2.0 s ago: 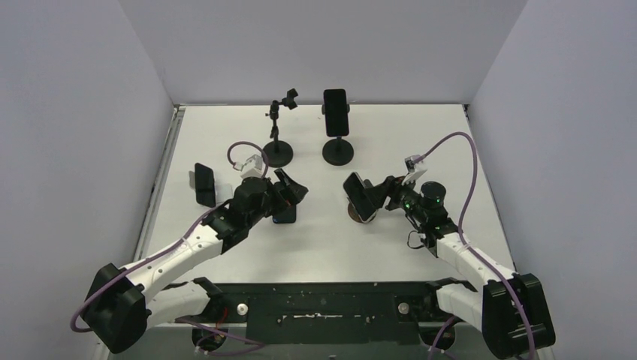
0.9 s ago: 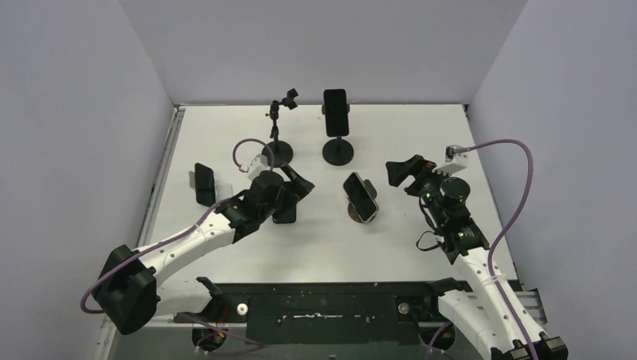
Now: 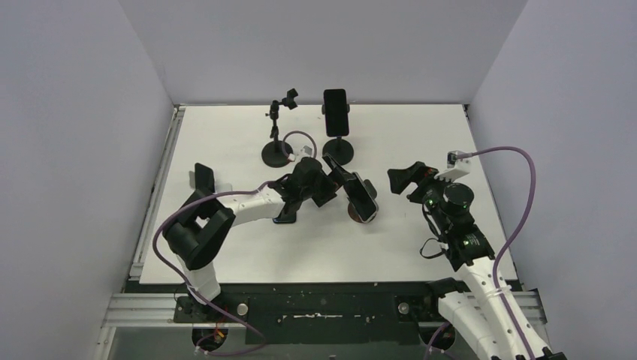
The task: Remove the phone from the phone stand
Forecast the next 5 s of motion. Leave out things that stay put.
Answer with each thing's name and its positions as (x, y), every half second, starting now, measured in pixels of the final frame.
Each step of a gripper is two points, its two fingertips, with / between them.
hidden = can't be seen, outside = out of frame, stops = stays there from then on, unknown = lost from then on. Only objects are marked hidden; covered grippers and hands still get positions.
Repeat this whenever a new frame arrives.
black phone with light rim: (360, 196) (360, 196) (360, 196) (360, 196) (360, 196) (360, 196) (360, 198) (362, 198) (357, 175) (348, 157) (341, 157)
robot's left gripper: (336, 194)/(354, 177) (334, 193)/(350, 176) (292, 176)/(310, 160) (279, 171)/(302, 172) (277, 170)/(301, 176) (275, 168)/(300, 174) (274, 168)/(299, 173) (273, 169)/(299, 174) (283, 172)/(305, 178) (306, 151)/(312, 157) (325, 151)/(330, 159)
robot's right gripper: (389, 170)/(415, 176) (381, 186)/(404, 190) (367, 208)/(384, 209) (364, 210)/(376, 210) (364, 210)/(370, 210) (364, 208)/(368, 208) (366, 210)/(369, 210) (369, 210)/(372, 209) (365, 189)/(367, 188) (356, 177)/(356, 175) (349, 177)/(349, 176)

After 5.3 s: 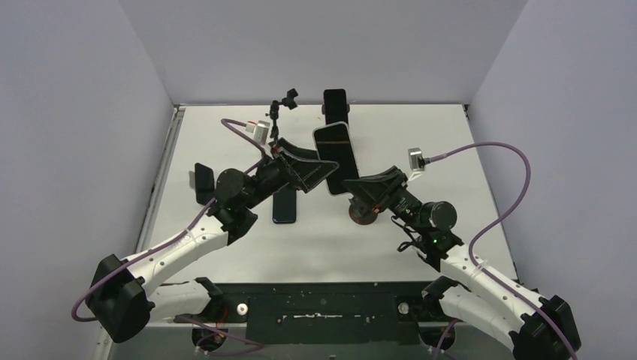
black phone with light rim: (336, 158) (335, 161) (334, 165) (333, 169) (328, 173) (316, 182) (311, 201) (316, 210) stops
robot's left gripper: (332, 154)/(338, 162) (339, 160)/(342, 165) (344, 164)/(344, 165) (343, 166)/(344, 169) (340, 170)/(341, 171) (322, 177)/(323, 177) (312, 209)/(315, 208) (322, 207)/(324, 206) stops
robot's right gripper: (344, 180)/(344, 179) (337, 185)/(338, 183) (340, 188)/(340, 186) (340, 191)/(341, 189) (339, 197)/(339, 193) (349, 192)/(366, 180) (358, 190)/(384, 181) (358, 193)/(384, 184) (356, 195)/(382, 187) stops

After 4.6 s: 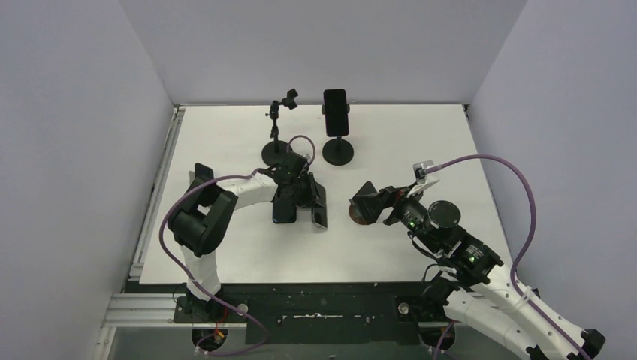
robot's left gripper: (321, 206)/(323, 205) (318, 205)/(322, 204) (313, 206)/(318, 204) (309, 205)/(315, 204) (306, 206)/(313, 204) (302, 207)/(309, 205) (297, 208)/(305, 207) (295, 206)/(302, 205) (285, 189)/(291, 189) (267, 174)/(276, 176) (257, 168)/(267, 170)
robot's right gripper: (354, 197)/(379, 190) (354, 197)/(379, 190) (354, 197)/(379, 190) (353, 197)/(378, 191) (353, 198)/(378, 191) (353, 199)/(378, 193) (353, 199)/(378, 193) (354, 199)/(379, 193) (359, 195)/(386, 194) (373, 192)/(396, 197) (366, 191)/(383, 194)

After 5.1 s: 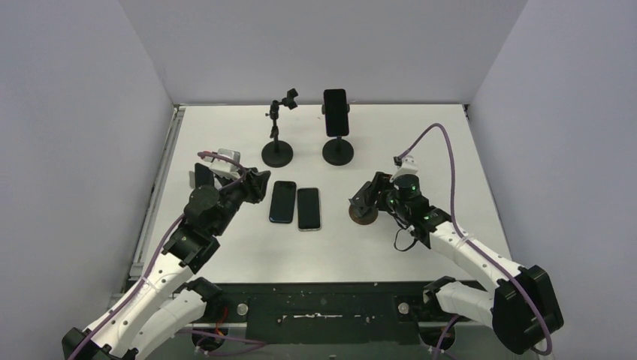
small stand with round brown base: (363, 203) (363, 203) (373, 189) (385, 160) (385, 149) (380, 150) stops
robot's right gripper: (364, 192)/(378, 194) (364, 194)/(371, 194) (370, 185)/(371, 186) (392, 151)/(393, 152) (390, 140)/(391, 141) (385, 138)/(389, 139) (385, 130)/(404, 139) (327, 173)/(347, 167) (320, 227)/(326, 224) (312, 235)/(315, 234) (306, 231)/(309, 230)

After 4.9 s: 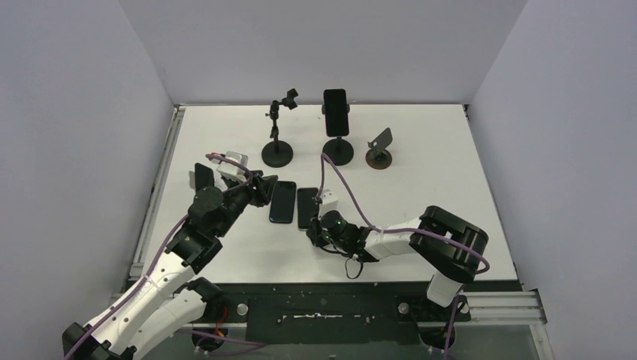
robot's left gripper: (263, 171)/(276, 175) (263, 171)/(275, 175) (263, 171)/(275, 175) (254, 182)/(265, 182) (215, 198)/(245, 187) (217, 208)/(244, 193) (227, 206)/(249, 189) (209, 213)/(231, 195) (188, 219)/(209, 198) (192, 211)/(212, 193) (195, 206)/(207, 195)
robot's right gripper: (307, 231)/(309, 231) (306, 226)/(309, 225) (303, 227)/(309, 224) (308, 214)/(329, 207) (321, 217)/(342, 210) (323, 215)/(345, 207) (325, 209)/(346, 201) (325, 210)/(346, 200) (321, 205)/(342, 194) (325, 202)/(346, 191) (327, 201)/(348, 190)

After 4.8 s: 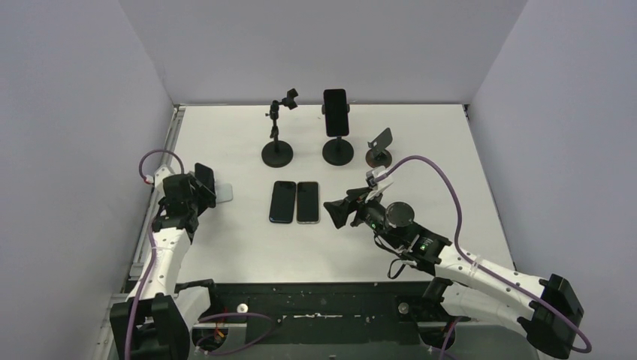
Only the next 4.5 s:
black phone: (204, 185) (204, 185) (205, 185) (203, 184) (206, 182) (209, 171) (236, 159) (275, 153) (291, 165) (294, 168)
robot's left gripper: (194, 207)/(208, 194) (198, 204)/(207, 195) (201, 201)/(205, 196) (206, 194)/(207, 193) (210, 195)/(212, 194) (212, 184)/(213, 182) (234, 172)/(236, 171) (270, 170)/(271, 169) (287, 186)/(288, 185) (288, 186)/(288, 186)
robot's right gripper: (326, 202)/(347, 190) (328, 200)/(350, 189) (329, 200)/(350, 189) (329, 199)/(351, 188) (329, 200)/(351, 189) (329, 200)/(351, 190) (328, 193)/(350, 184) (325, 193)/(345, 187) (311, 178)/(320, 179) (306, 172)/(307, 173)

